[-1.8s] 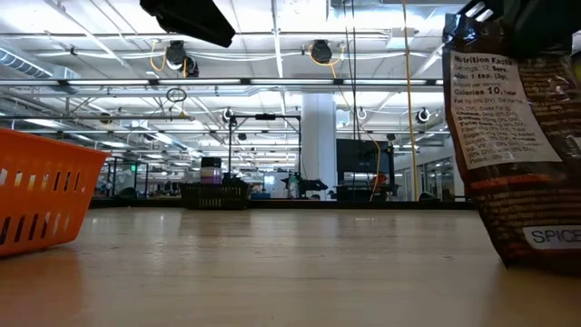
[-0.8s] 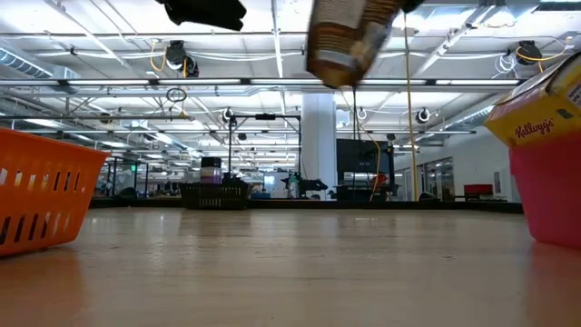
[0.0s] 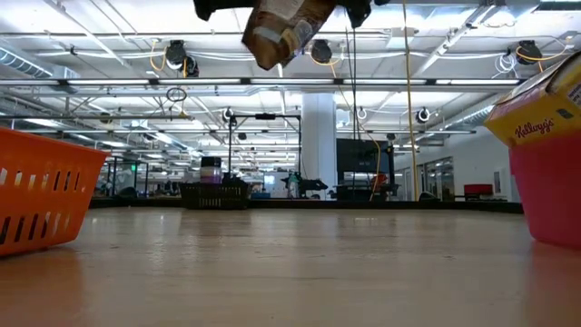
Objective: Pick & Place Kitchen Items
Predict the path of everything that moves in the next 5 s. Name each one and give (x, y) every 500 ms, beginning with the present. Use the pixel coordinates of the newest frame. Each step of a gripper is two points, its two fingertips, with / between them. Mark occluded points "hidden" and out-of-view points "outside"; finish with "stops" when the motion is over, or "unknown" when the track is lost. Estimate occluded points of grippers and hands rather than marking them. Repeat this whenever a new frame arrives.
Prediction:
brown seasoning packet: (292, 15) (289, 30) (287, 42) (267, 79) (243, 107) (239, 124) (240, 137) (241, 152) (243, 169) (244, 175) (244, 175)
robot's left gripper: outside (292, 15)/(294, 7) (291, 18)/(291, 18) (276, 60)/(276, 60) (249, 97)/(249, 97) (237, 103)/(237, 103) (242, 120)/(242, 120) (245, 138)/(245, 138) (243, 138)/(246, 138) (240, 139)/(251, 138) (237, 142)/(252, 140)
robot's right gripper: (305, 0)/(305, 0) (304, 7)/(304, 7) (304, 13)/(304, 14) (309, 27)/(309, 36) (317, 17)/(314, 30) (320, 9)/(316, 23) stops

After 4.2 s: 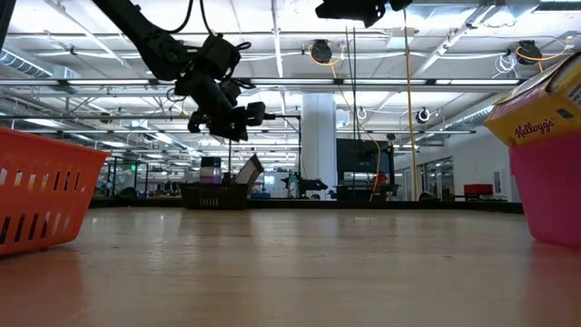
robot's left gripper: (241, 139)/(248, 138) (238, 141)/(252, 140) (238, 142)/(252, 140) (238, 142)/(252, 141) (237, 144)/(251, 143) (236, 148)/(250, 147) (234, 151)/(248, 150) stops
robot's right gripper: (320, 11)/(316, 22) (320, 11)/(316, 22) outside/(325, 1) outside outside outside outside outside outside outside outside

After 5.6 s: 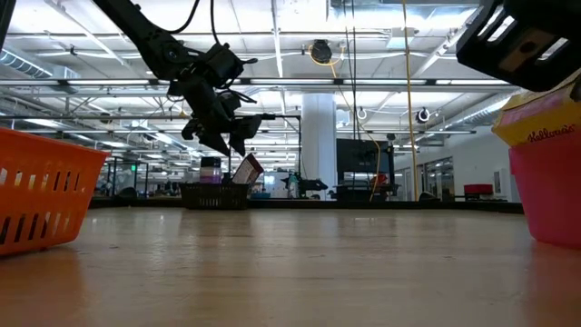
red patterned spice tin: hidden (577, 159) hidden hidden hidden hidden (579, 150) (524, 146) (371, 192) (324, 205) (315, 205)
yellow Kellogg's box: (558, 124) (558, 124) (558, 124) (558, 124) (558, 124) (560, 129) (563, 137) hidden (563, 132) stops
robot's right gripper: outside outside outside outside outside outside outside (562, 141)/(552, 147) (463, 156)/(461, 157) (417, 135)/(416, 135) (371, 125)/(358, 138)

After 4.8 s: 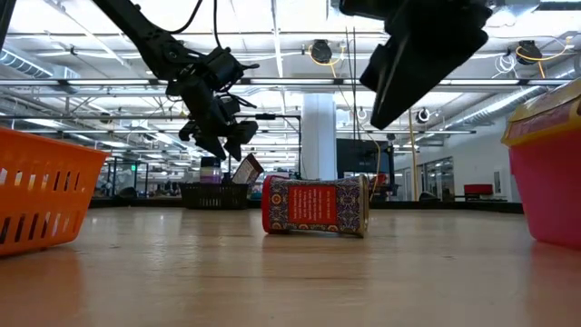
red patterned spice tin: (315, 205) (315, 205) (314, 205) (314, 205) (312, 206) (313, 203) (317, 198) (321, 194) (302, 196) (267, 204) (267, 204)
robot's left gripper: (227, 158)/(241, 159) (228, 158)/(241, 159) (228, 158)/(241, 159) (228, 157)/(241, 159) (227, 157)/(241, 159) (227, 157)/(241, 159) (227, 157)/(240, 160) (227, 157)/(240, 160) (226, 159)/(239, 161) (228, 159)/(241, 162) (237, 136)/(249, 137)
robot's right gripper: (380, 133)/(376, 137) (364, 130)/(342, 154) (340, 151)/(329, 173) (328, 179)/(320, 195) (316, 192)/(315, 210) (337, 221)/(340, 221) (364, 251)/(367, 246) (359, 232)/(359, 232) (347, 161)/(347, 161) (304, 168)/(304, 168) (296, 162)/(296, 162)

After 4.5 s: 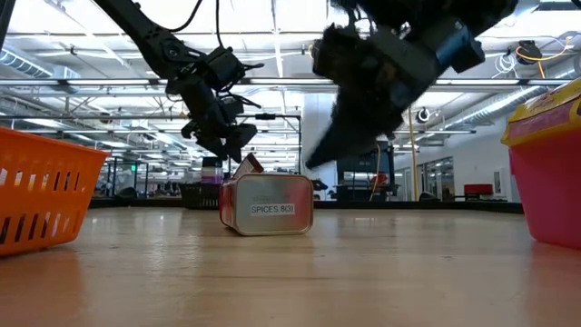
red patterned spice tin: (267, 204) (267, 204) (267, 204) (267, 204) (267, 204) (267, 204) (267, 204) (267, 204) (271, 204) (278, 204) (285, 204)
robot's left gripper: (228, 159)/(241, 162) (237, 136)/(249, 137) (244, 110)/(253, 105) (229, 109)/(233, 100) (230, 88)/(217, 78) (254, 87)/(237, 82) (255, 94)/(235, 78) (269, 128)/(222, 144) (284, 152)/(221, 177) (301, 175)/(234, 197) (303, 180)/(239, 198)
robot's right gripper: (304, 168)/(304, 168) (296, 162)/(296, 162) (286, 172)/(286, 172) (287, 172)/(287, 172) (300, 182)/(300, 182) (327, 192)/(327, 192) (335, 194)/(335, 194) (367, 202)/(367, 202) (398, 166)/(398, 166) (413, 154)/(413, 154) (412, 156)/(412, 156)

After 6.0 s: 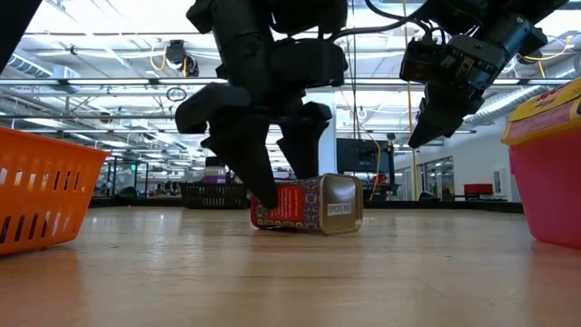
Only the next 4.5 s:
red patterned spice tin: (306, 203) (303, 203) (302, 203) (243, 152) (224, 142) (204, 132) (184, 123) (188, 142) (193, 162) (194, 172)
robot's left gripper: (312, 191)/(271, 204) (304, 204)/(271, 220) (293, 206)/(272, 218) (245, 151)/(231, 165) (216, 106)/(221, 114) (180, 99)/(190, 108) (172, 119)/(182, 130) (174, 149)/(182, 162) (186, 164)/(190, 176) (189, 167)/(193, 179)
robot's right gripper: (408, 153)/(408, 153) (408, 152)/(408, 152) (408, 152)/(408, 152) (408, 152)/(408, 152) (381, 124)/(381, 124) (385, 71)/(385, 71) (411, 97)/(411, 97) (416, 105)/(416, 105) stops

